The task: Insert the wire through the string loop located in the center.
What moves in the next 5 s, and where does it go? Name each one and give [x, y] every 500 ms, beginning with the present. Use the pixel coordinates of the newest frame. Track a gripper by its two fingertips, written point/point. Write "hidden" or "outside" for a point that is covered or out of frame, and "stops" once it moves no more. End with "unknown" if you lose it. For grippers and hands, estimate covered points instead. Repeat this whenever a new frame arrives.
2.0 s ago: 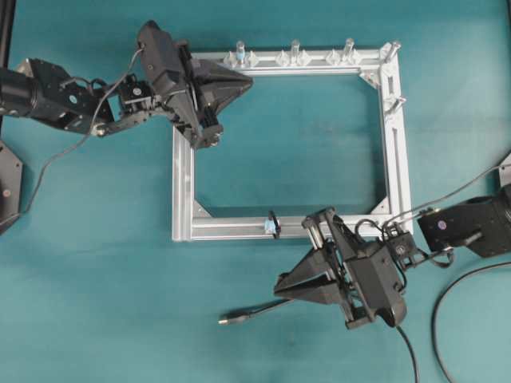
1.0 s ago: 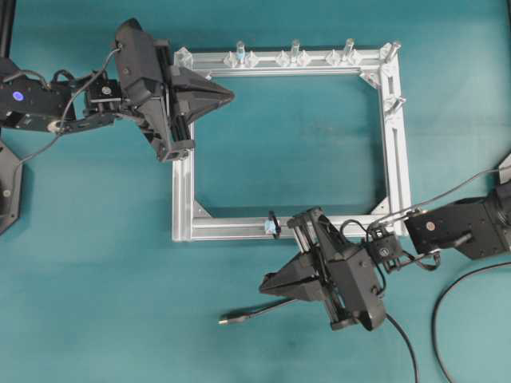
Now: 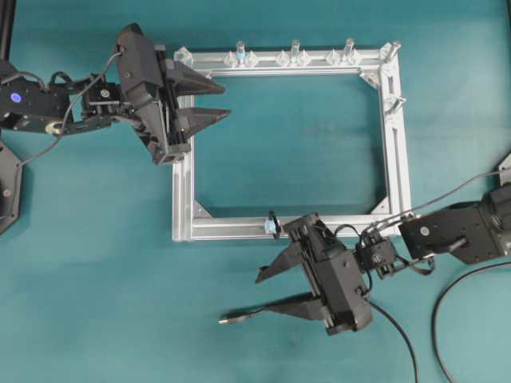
black USB cable: [367, 304] [367, 304] [367, 304] [367, 304] [370, 303] [372, 302] [376, 300] [381, 297] [385, 294] [404, 281] [431, 259]
robot's left gripper: [221, 86]/[229, 116] [220, 87]/[227, 117] [219, 89]/[227, 119] [217, 91]/[225, 121] [217, 93]/[224, 122] [217, 93]/[224, 123] [217, 94]/[224, 123] [217, 94]/[224, 123] [218, 99]/[225, 129] stops
robot's right gripper: [270, 318]/[257, 283] [265, 329]/[252, 294] [257, 332]/[244, 299] [265, 327]/[253, 295] [263, 321]/[261, 315] [265, 319]/[263, 313] [268, 317]/[266, 311] [267, 317]/[264, 311] [268, 317]/[266, 310] [293, 300]/[291, 293] [313, 254]/[311, 248]

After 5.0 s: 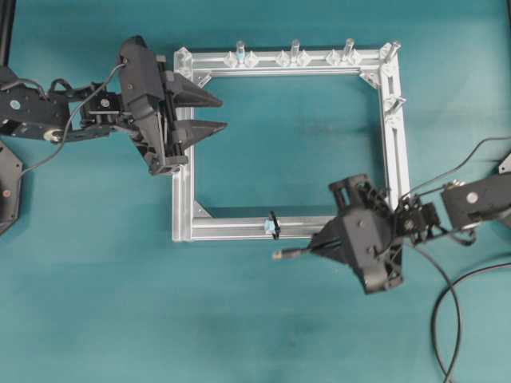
black USB cable: [430, 260] [447, 244] [450, 240] [442, 242] [432, 245] [421, 247] [413, 247] stops
robot's left gripper: [219, 99]/[226, 129] [217, 100]/[224, 130] [217, 100]/[224, 130] [217, 100]/[224, 130] [217, 102]/[224, 131] [217, 102]/[224, 131] [217, 102]/[224, 131] [217, 102]/[224, 132] [220, 124]/[226, 170] [231, 159]/[230, 208] [233, 179]/[232, 228]
robot's right gripper: [311, 256]/[310, 250] [330, 227]/[329, 221] [334, 223]/[333, 217] [334, 223]/[333, 216] [330, 223]/[329, 216] [300, 228]/[299, 222] [285, 229]/[284, 223] stops

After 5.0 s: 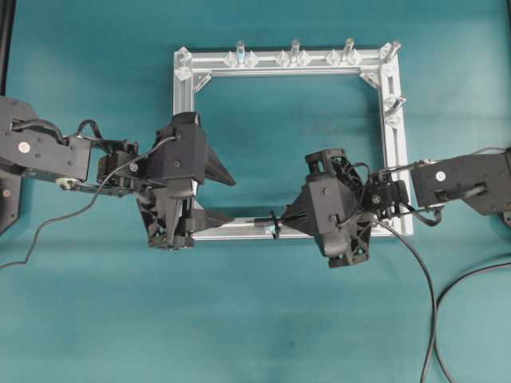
black USB cable: [410, 247] [410, 247] [410, 247] [410, 247] [410, 247] [410, 246] [410, 246] [408, 251] [401, 258] [383, 259] [357, 256]
robot's left gripper: [233, 178]/[232, 227] [250, 188]/[254, 239] [256, 194]/[260, 248] [254, 199]/[258, 250] [263, 213]/[265, 235] [259, 217]/[260, 232] [258, 218]/[260, 233] [260, 218]/[261, 233] [258, 219]/[259, 232] [224, 215]/[224, 229] [180, 216]/[182, 229]
robot's right gripper: [283, 227]/[282, 220] [283, 227]/[282, 220] [283, 226]/[282, 220] [282, 226]/[281, 219] [282, 226]/[281, 219] [277, 225]/[276, 219] [277, 228]/[276, 222] [283, 230]/[283, 222] [293, 247]/[290, 203] [294, 246]/[290, 200] [299, 245]/[295, 199]

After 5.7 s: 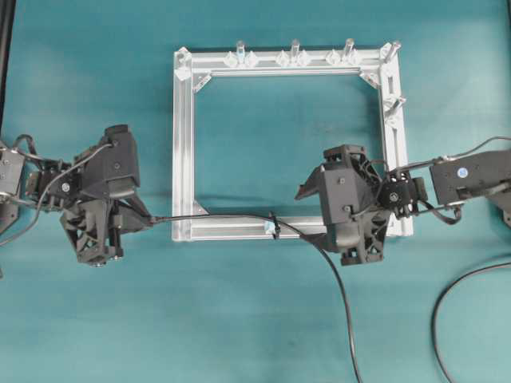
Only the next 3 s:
robot's left gripper: [146, 216]/[148, 229] [147, 223]/[149, 236] [146, 213]/[150, 248] [150, 209]/[152, 246] [157, 203]/[154, 243] [165, 167]/[163, 209] [145, 148]/[143, 191]
robot's right gripper: [299, 245]/[295, 199] [299, 245]/[295, 199] [299, 245]/[295, 199] [299, 245]/[295, 199] [300, 245]/[296, 199] [307, 238]/[302, 189] [341, 223]/[335, 181]

